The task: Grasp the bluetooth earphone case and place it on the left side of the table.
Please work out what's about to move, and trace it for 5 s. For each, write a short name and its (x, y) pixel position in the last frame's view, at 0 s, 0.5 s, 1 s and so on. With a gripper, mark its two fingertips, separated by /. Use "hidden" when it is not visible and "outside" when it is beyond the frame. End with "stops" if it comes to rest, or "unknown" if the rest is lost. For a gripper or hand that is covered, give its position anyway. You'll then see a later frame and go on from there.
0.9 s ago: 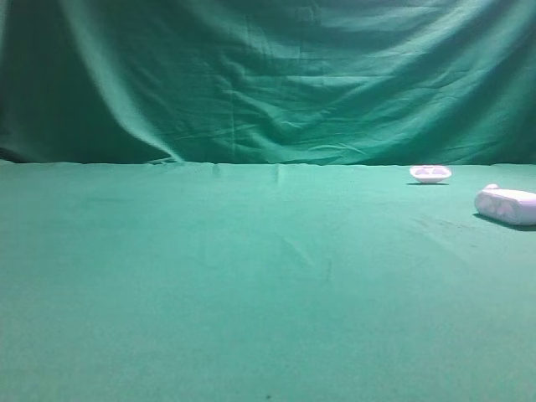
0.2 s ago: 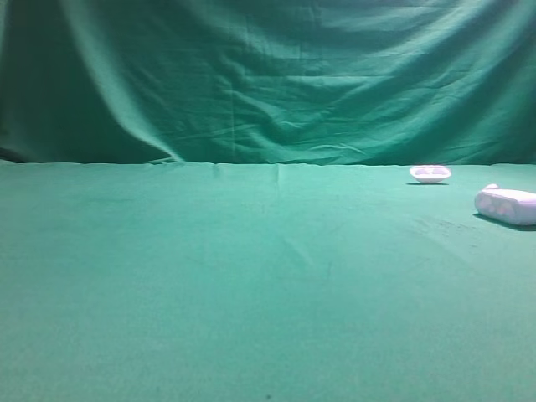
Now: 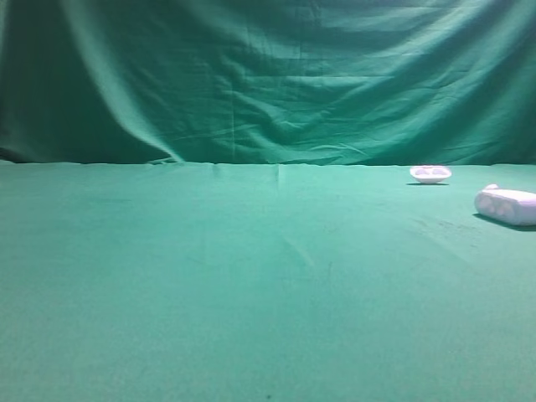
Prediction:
white earphone case: (509, 207) (509, 207) (509, 207) (509, 207) (509, 207) (510, 207) (512, 207) (419, 159) (295, 97) (122, 135) (23, 177)
black robot gripper: outside outside outside outside outside (518, 179)/(534, 177) (490, 212)/(534, 209) (391, 171)/(443, 168) (270, 105)/(319, 104) (94, 144)/(149, 140) (7, 182)/(59, 185)

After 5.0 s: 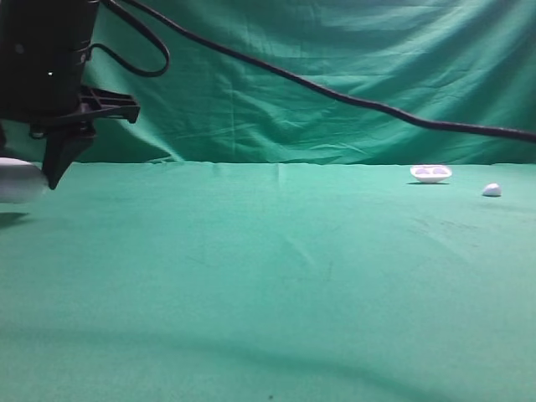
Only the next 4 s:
white earphone case: (16, 180) (18, 203) stops
black robot gripper: (0, 185)/(52, 188) (0, 186)/(71, 188) outside outside outside outside outside outside outside

